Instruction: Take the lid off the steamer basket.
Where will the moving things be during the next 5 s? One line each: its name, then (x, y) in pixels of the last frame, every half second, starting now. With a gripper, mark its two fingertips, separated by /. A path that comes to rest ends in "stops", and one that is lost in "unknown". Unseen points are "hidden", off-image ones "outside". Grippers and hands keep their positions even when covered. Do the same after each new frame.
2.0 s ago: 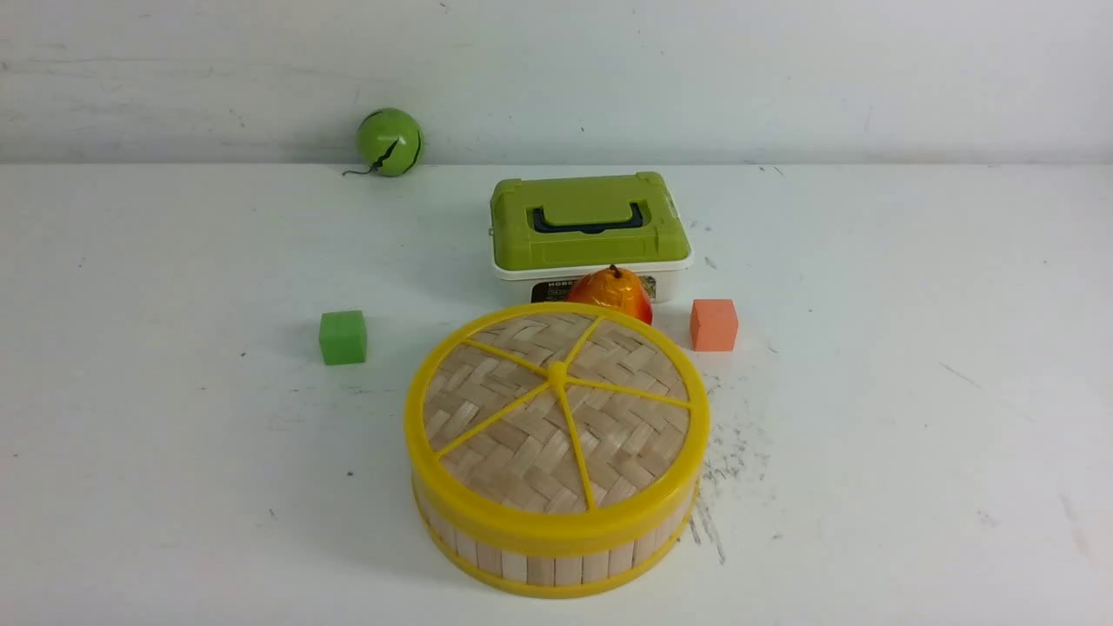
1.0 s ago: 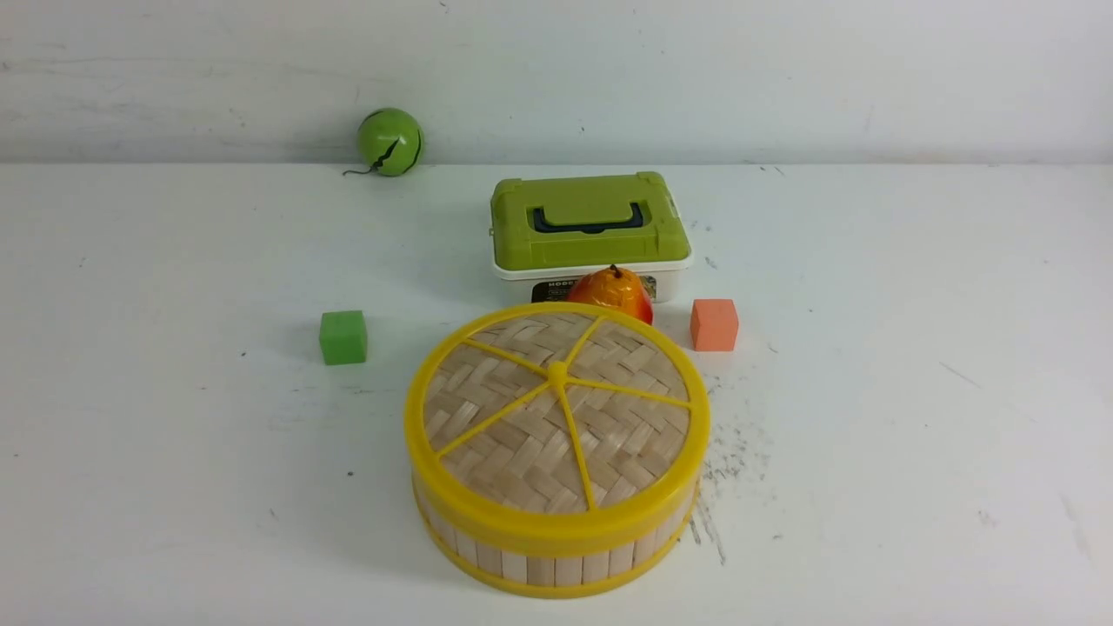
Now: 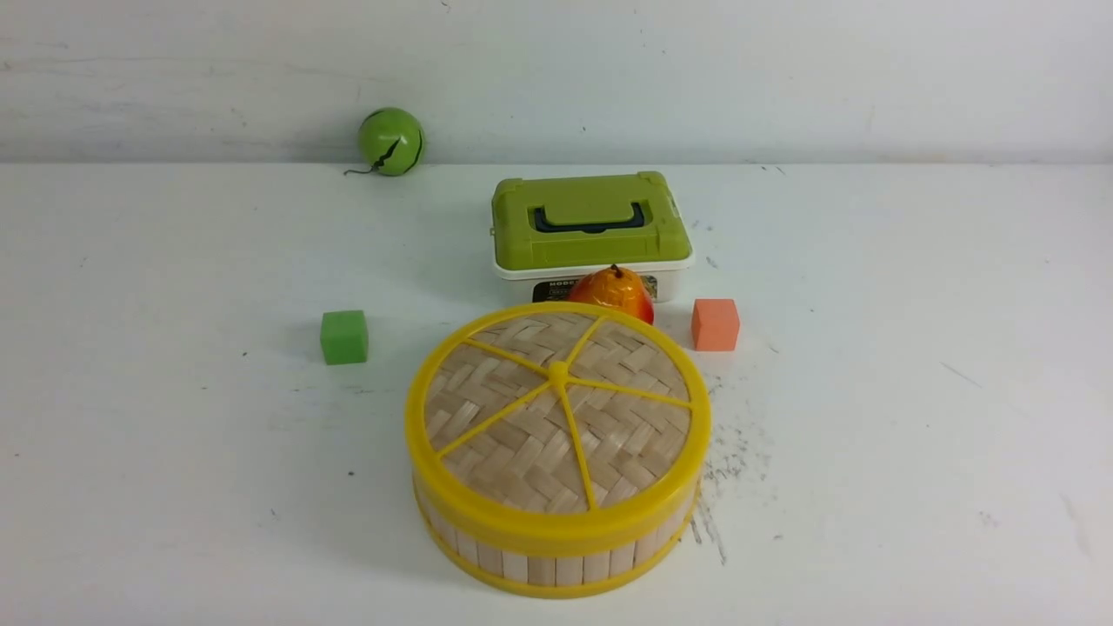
yellow-rimmed woven steamer lid: (558, 421) (558, 421) (558, 421) (558, 421) (558, 421) (558, 421) (558, 421) (567, 297) (918, 419) (889, 466) (880, 475)
robot's right gripper: outside outside outside (836, 306)/(838, 304) (562, 363)/(605, 325) (525, 399)/(564, 367) (549, 382)/(562, 372) (572, 245)/(587, 235) (908, 358)/(925, 351) (887, 421)/(903, 417) (873, 433)/(899, 427)

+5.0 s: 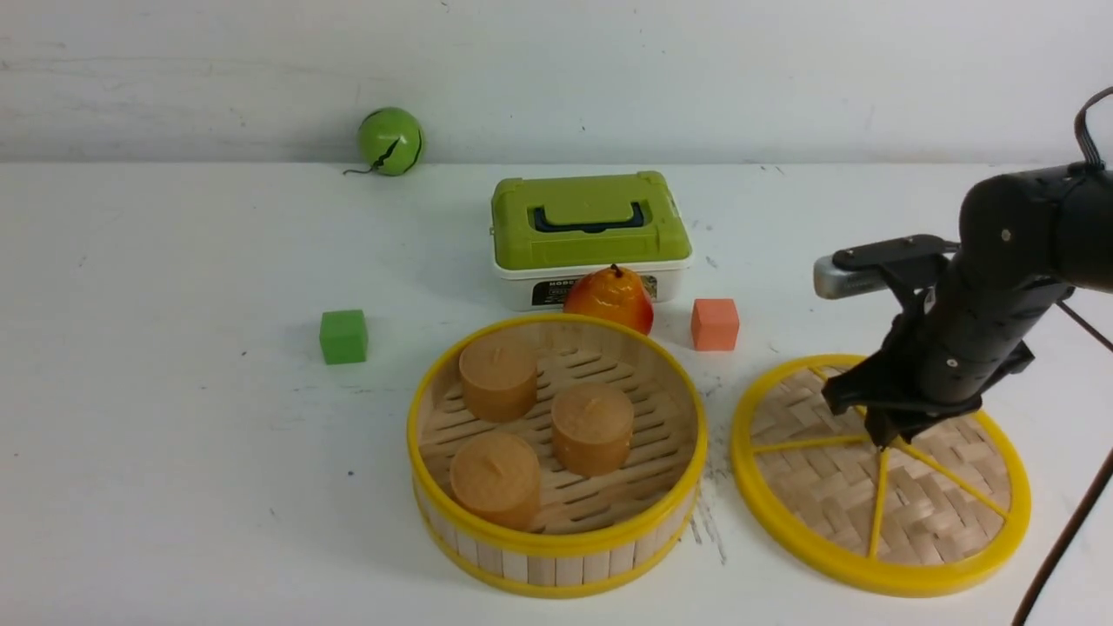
robot's right gripper: (873, 433)/(899, 427) (1004, 291)/(1050, 283) outside outside outside outside outside stops

